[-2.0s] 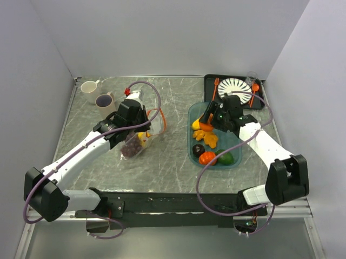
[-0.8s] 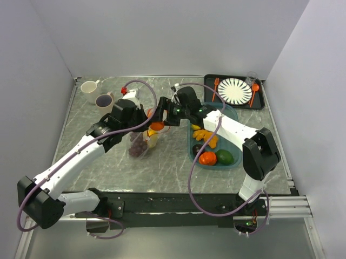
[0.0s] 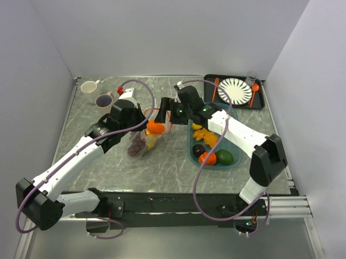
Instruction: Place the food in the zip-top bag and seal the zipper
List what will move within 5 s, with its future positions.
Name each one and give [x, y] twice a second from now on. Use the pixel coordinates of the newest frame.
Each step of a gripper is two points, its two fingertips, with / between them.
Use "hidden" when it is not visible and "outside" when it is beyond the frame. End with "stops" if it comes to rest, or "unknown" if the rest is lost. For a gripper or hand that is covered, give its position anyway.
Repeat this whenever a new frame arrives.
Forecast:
clear zip-top bag with orange zipper: [148, 133] [146, 131] [134, 118] [125, 126] [127, 130] [121, 127] [119, 126] [121, 126] [119, 125] [112, 121] [131, 135]
orange fruit: [156, 127] [153, 126] [134, 116] [121, 126] [122, 131] [116, 131] [114, 132] [116, 133] [117, 132] [117, 129] [133, 140]
purple grape bunch: [137, 144] [137, 143] [143, 132] [121, 142] [119, 147] [113, 145] [110, 144] [110, 144] [112, 143] [117, 140] [118, 146]
small yellow toy fruit: [151, 139] [149, 138] [143, 127] [127, 135] [129, 138] [125, 134] [122, 133] [122, 134] [123, 132] [124, 122] hidden
robot's left gripper: [147, 120]/[147, 120] [146, 120]/[146, 120] [124, 117]/[124, 117] [104, 116]/[104, 116] [118, 118]/[118, 118] [102, 117]/[102, 117] [108, 116]/[108, 116] [112, 116]/[112, 116] [107, 117]/[107, 117] [94, 113]/[94, 113] [123, 119]/[123, 119]
robot's right gripper: [156, 120]/[171, 122] [165, 125]/[175, 126] [142, 112]/[142, 112] [138, 119]/[138, 119] [153, 125]/[153, 125] [133, 104]/[134, 104] [140, 123]/[150, 122] [135, 116]/[145, 116] [141, 122]/[141, 122] [125, 117]/[125, 117] [156, 132]/[156, 132]

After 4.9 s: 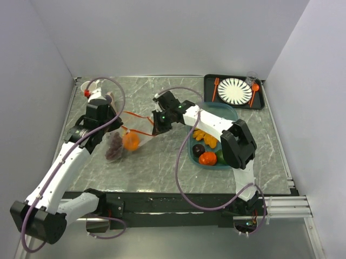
clear zip-top bag with orange zipper: [128, 137] [140, 131] [142, 131] [144, 133] stops
orange fruit: [131, 141] [142, 136] [144, 136] [146, 136] stops
knobbly toy ginger root: [206, 137] [206, 137] [206, 137] [206, 137] [206, 137] [204, 136] [204, 135] [203, 133] [206, 132] [199, 122] [179, 120]
purple grape bunch: [115, 147] [127, 144] [129, 144] stops
red-orange ribbed tomato: [208, 158] [208, 158] [208, 158] [208, 158] [208, 158] [207, 158] [207, 158] [201, 158] stops
green avocado: [224, 157] [224, 157] [224, 157] [224, 157] [224, 157] [224, 157] [223, 156] [218, 158] stops
robot's left gripper: [120, 119]/[120, 119] [134, 119]/[134, 119] [137, 118]/[137, 118] [141, 119]/[141, 119] [142, 119]/[142, 119] [142, 120]/[142, 120] [142, 120]/[142, 120] [142, 120]/[142, 120] [142, 120]/[142, 120] [144, 121]/[144, 121] [145, 122]/[145, 122]
robot's right gripper: [153, 134]/[153, 134] [163, 127]/[163, 127] [194, 117]/[206, 120] [208, 134]/[219, 138] [210, 136]/[220, 141] [209, 135]/[215, 139] [207, 133]/[216, 139] [211, 134]/[211, 134] [215, 131]/[215, 131] [213, 122]/[213, 122] [188, 116]/[188, 116]

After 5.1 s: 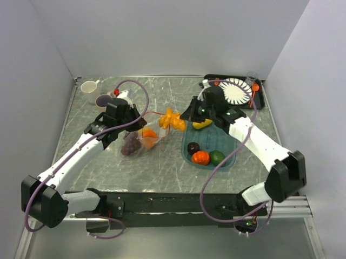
knobbly toy ginger root: [172, 120] [159, 123] [164, 124] [163, 126] [159, 127] [153, 122] [148, 132] [143, 133] [138, 135] [134, 137] [132, 139]
robot's right gripper: [181, 117]/[181, 117] [165, 119]/[165, 119] [174, 119]/[174, 119] [172, 122]/[172, 122] [167, 124]/[167, 124] [158, 117]/[158, 117] [154, 125]/[154, 125] [151, 122]/[151, 122] [144, 127]/[144, 127] [142, 129]/[143, 129] [140, 131]/[142, 131]

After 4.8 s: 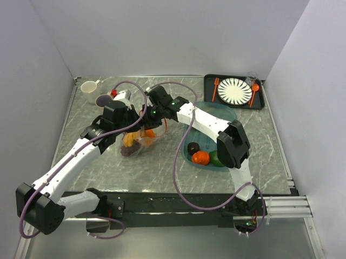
robot's right gripper: [140, 130]/[142, 130] [137, 133]/[147, 133] [144, 127]/[145, 127] [140, 134]/[140, 134] [145, 135]/[146, 135] [148, 131]/[149, 131] [141, 139]/[142, 139] [156, 129]/[162, 129] [183, 116]/[198, 122] [194, 117]/[207, 126] [196, 123]/[206, 129]

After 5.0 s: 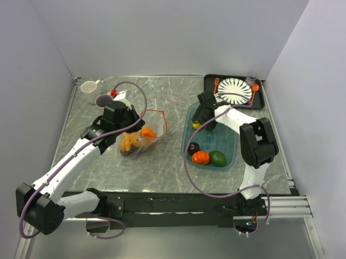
oblong yellow toy vegetable: [202, 122] [203, 125] [203, 124] [203, 123] [201, 119] [191, 115] [163, 119] [160, 128] [155, 122] [154, 120] [152, 126]
robot's right gripper: [195, 122]/[206, 129] [197, 128]/[208, 133] [196, 122]/[208, 127] [198, 128]/[203, 130] [198, 127]/[204, 129] [191, 124]/[197, 126] [162, 127]/[167, 126] [165, 140]/[170, 138] [160, 133]/[165, 130] [157, 130]/[162, 128] [154, 130]/[162, 127]

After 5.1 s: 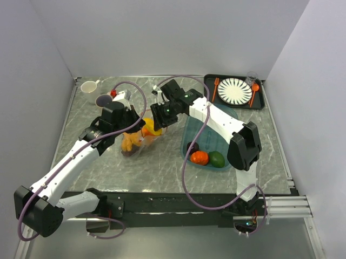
red-orange ribbed tomato: [200, 158] [200, 158] [200, 158] [200, 158] [200, 158] [200, 158] [200, 158] [200, 158] [200, 158] [199, 158] [200, 151]
robot's right gripper: [155, 130]/[162, 127] [162, 127]/[167, 126] [160, 132]/[166, 131] [157, 136]/[165, 134] [153, 132]/[157, 131] [154, 131]/[161, 129] [186, 126]/[202, 129] [195, 140]/[209, 147] [194, 150]/[209, 157] [194, 155]/[208, 162] [196, 148]/[208, 153]

